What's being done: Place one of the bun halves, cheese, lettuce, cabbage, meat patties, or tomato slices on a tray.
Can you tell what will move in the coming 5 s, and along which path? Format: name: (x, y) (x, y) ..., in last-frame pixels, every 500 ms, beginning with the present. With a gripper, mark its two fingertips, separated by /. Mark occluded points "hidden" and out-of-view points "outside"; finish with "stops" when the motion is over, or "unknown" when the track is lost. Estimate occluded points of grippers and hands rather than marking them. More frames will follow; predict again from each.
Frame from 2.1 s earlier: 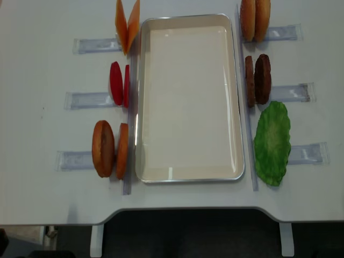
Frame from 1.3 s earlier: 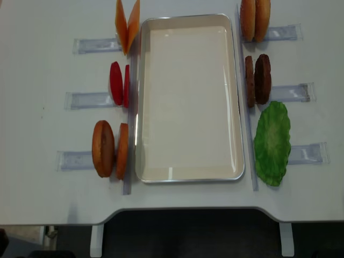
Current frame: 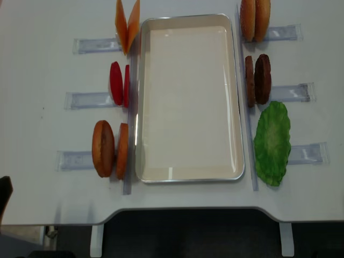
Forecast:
black left gripper: (8, 177)/(0, 182) (23, 164)/(0, 174) (38, 149)/(12, 159) (47, 119)/(22, 127) (56, 96)/(22, 105) (60, 98)/(27, 106) (85, 105)/(51, 110) (111, 121)/(76, 123) (129, 134)/(96, 134) (136, 139)/(103, 139) (140, 144)/(108, 144)

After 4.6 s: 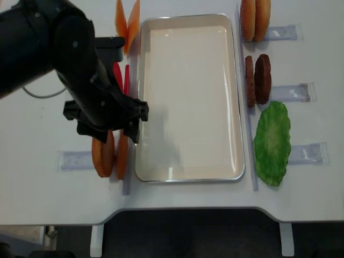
bun half with pale cut face: (123, 151) (123, 151) (123, 151) (120, 152) (116, 153) (120, 149) (125, 144) (130, 139) (149, 133) (169, 126) (189, 119)
black left gripper: (137, 140)/(104, 140) (140, 145)/(108, 144) (144, 150)/(113, 148) (133, 152)/(114, 150) (120, 154)/(110, 152) (123, 148)/(113, 146) (126, 143)/(116, 141) (129, 137)/(119, 135) (147, 131)/(137, 130) (165, 124)/(156, 125) (183, 117)/(175, 120)

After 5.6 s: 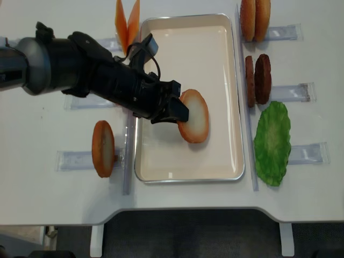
bun half with pale cut face: (193, 116) (193, 119) (191, 121) (190, 123) (187, 127) (185, 130) stops
black left gripper: (188, 114)/(180, 119) (188, 117)/(179, 121) (187, 119)/(178, 123) (186, 122)/(175, 128) (186, 124)/(168, 133) (181, 122)/(161, 131) (162, 122)/(140, 127) (130, 127)/(103, 126) (92, 125)/(62, 123) (54, 107)/(23, 108) (25, 112)/(0, 116)

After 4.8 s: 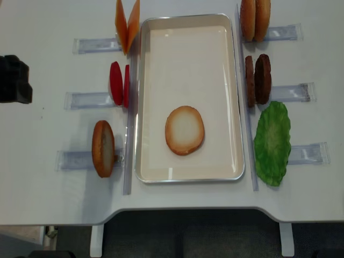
black left gripper: (31, 97)/(0, 99) (16, 135)/(0, 142) (10, 173)/(0, 179) (7, 195)/(0, 199) (11, 187)/(0, 190) (13, 183)/(0, 187) (9, 181)/(0, 185) (6, 180)/(0, 183) stops

